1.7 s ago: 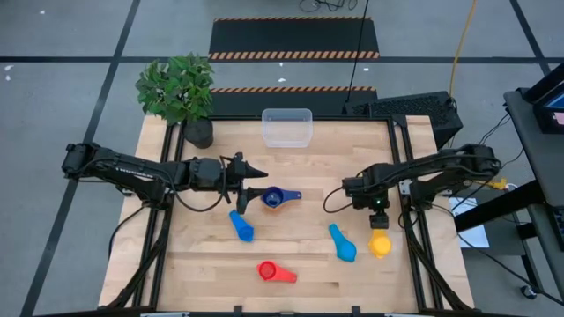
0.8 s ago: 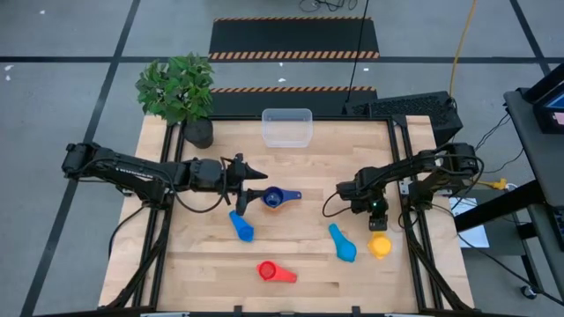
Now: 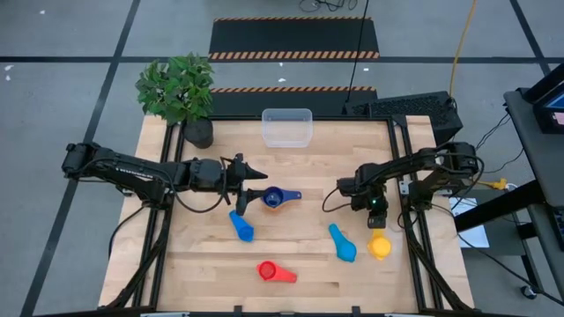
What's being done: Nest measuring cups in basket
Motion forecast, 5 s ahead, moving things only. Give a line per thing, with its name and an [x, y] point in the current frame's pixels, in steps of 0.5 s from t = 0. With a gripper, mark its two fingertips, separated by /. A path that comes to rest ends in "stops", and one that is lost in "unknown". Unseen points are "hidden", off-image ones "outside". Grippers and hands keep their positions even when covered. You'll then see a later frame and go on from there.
yellow measuring cup: [379, 243] [359, 229] [341, 203] [314, 187] [299, 183] stops
robot's left gripper: [268, 177]/[269, 192] [269, 176]/[270, 191] [269, 172]/[271, 187] [269, 173]/[271, 189] [266, 172]/[268, 190] [265, 168]/[267, 185] [272, 169]/[275, 186] [275, 166]/[279, 183] [276, 171]/[278, 179] [277, 178]/[277, 179] [277, 178]/[277, 179]
robot's right gripper: [383, 220]/[383, 219] [374, 210]/[374, 210] [364, 196]/[364, 196] [331, 175]/[331, 175] [321, 174]/[321, 174] stops

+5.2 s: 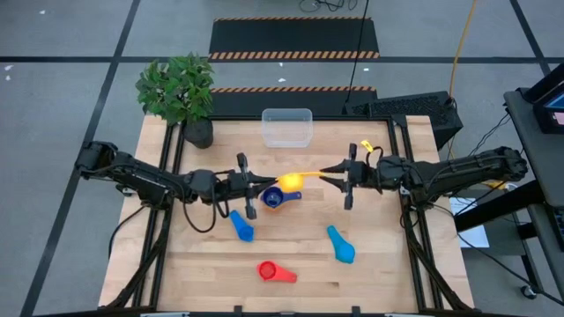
yellow measuring cup: [297, 180] [297, 181] [297, 182] [297, 181] [297, 180] [297, 180] [297, 180] [299, 186] [300, 186] [298, 192] [289, 209]
robot's left gripper: [277, 181]/[277, 181] [277, 182]/[277, 182] [277, 181]/[277, 181] [277, 180]/[277, 180] [277, 180]/[277, 180] [277, 179]/[277, 180] [277, 179]/[277, 180] [271, 175]/[274, 187] [259, 172]/[262, 186] [257, 168]/[260, 182] [256, 164]/[261, 178]
robot's right gripper: [319, 177]/[320, 171] [319, 178]/[320, 169] [323, 183]/[324, 173] [324, 179]/[325, 169] [324, 177]/[324, 171] [324, 177]/[324, 170] [324, 174]/[324, 173] [324, 174]/[324, 174] [324, 173]/[324, 173] [323, 180]/[323, 180] [308, 200]/[308, 200]

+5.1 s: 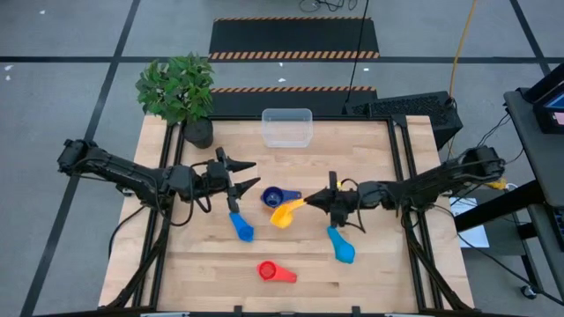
yellow measuring cup: [286, 213] [279, 203] [273, 195] [274, 194] [274, 193] [275, 194] stops
robot's left gripper: [256, 164]/[261, 178] [257, 169]/[260, 184] [257, 171]/[260, 186] [257, 172]/[260, 186] [257, 172]/[260, 187] [257, 172]/[260, 187] [257, 173]/[260, 187] [257, 173]/[260, 187] [257, 173]/[260, 187] [257, 174]/[260, 188] [260, 196]/[261, 212]
robot's right gripper: [304, 200]/[304, 200] [294, 191]/[294, 191] [289, 187]/[289, 187] [290, 184]/[290, 184] [290, 185]/[290, 185] [290, 188]/[290, 184] [290, 191]/[290, 187] [302, 189]/[302, 184] [309, 185]/[309, 180] [309, 186]/[309, 180] [315, 208]/[314, 202]

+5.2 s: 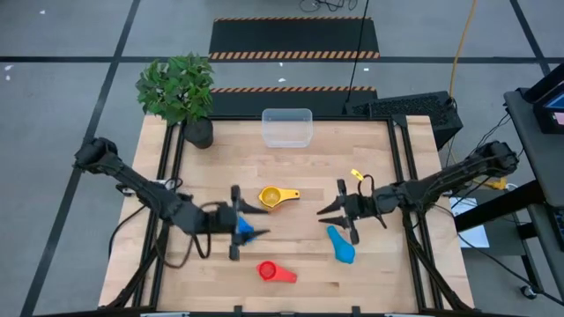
robot's left gripper: [270, 213]/[270, 230] [281, 243]/[280, 260] [270, 263]/[268, 281] [274, 253]/[273, 271] [284, 223]/[285, 240] [289, 215]/[290, 231] stops
robot's right gripper: [318, 218]/[316, 212] [323, 232]/[323, 226] [319, 240]/[319, 236] [323, 245]/[323, 241] [325, 238]/[323, 229] [327, 225]/[326, 214] [331, 229]/[329, 219] [329, 233]/[328, 224] [334, 240]/[332, 233] [337, 238]/[336, 233] [341, 236]/[340, 230]

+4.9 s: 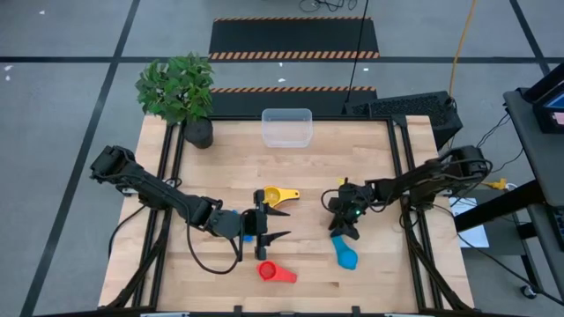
turquoise measuring cup: [345, 252] [345, 252] [345, 252] [340, 245] [324, 227] [333, 233] [356, 244] [341, 272] [345, 280] [338, 273] [337, 265]
robot's left gripper: [290, 215]/[290, 231] [290, 215]/[290, 231] [290, 215]/[290, 231] [290, 215]/[291, 231] [290, 215]/[291, 231] [292, 214]/[293, 230] [293, 222]/[295, 240] [298, 232]/[301, 251] [308, 254]/[310, 274] [309, 263]/[309, 276] [312, 259]/[312, 270]
robot's right gripper: [339, 236]/[339, 230] [341, 236]/[341, 230] [343, 235]/[343, 234] [331, 227]/[330, 227] [330, 210]/[330, 210] [344, 208]/[343, 208] [378, 218]/[378, 218] [370, 254]/[370, 254] [379, 268]/[379, 268] [374, 264]/[374, 264] [368, 255]/[368, 255]

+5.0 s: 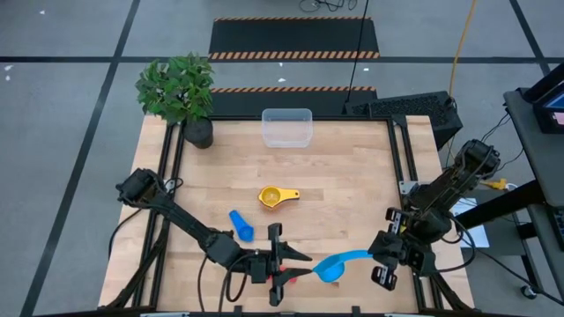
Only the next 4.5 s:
turquoise measuring cup: [337, 265] [339, 261] [339, 257] [336, 256] [335, 256] [328, 251] [309, 240] [294, 232] [297, 232] [299, 230]
robot's left gripper: [312, 259]/[312, 270] [312, 255]/[313, 266] [312, 252]/[313, 263] [313, 249]/[314, 260] [313, 255]/[313, 257] [303, 252]/[303, 252] [277, 241]/[277, 241] [272, 232]/[272, 232] [276, 233]/[276, 233] [277, 231]/[277, 231]
robot's right gripper: [368, 255]/[368, 255] [369, 256]/[369, 256] [376, 255]/[376, 255] [369, 252]/[369, 252] [369, 252]/[369, 252] [361, 242]/[362, 239] [347, 218]/[352, 209] [336, 226]/[342, 213] [328, 232]/[332, 218] [326, 229]/[331, 215]

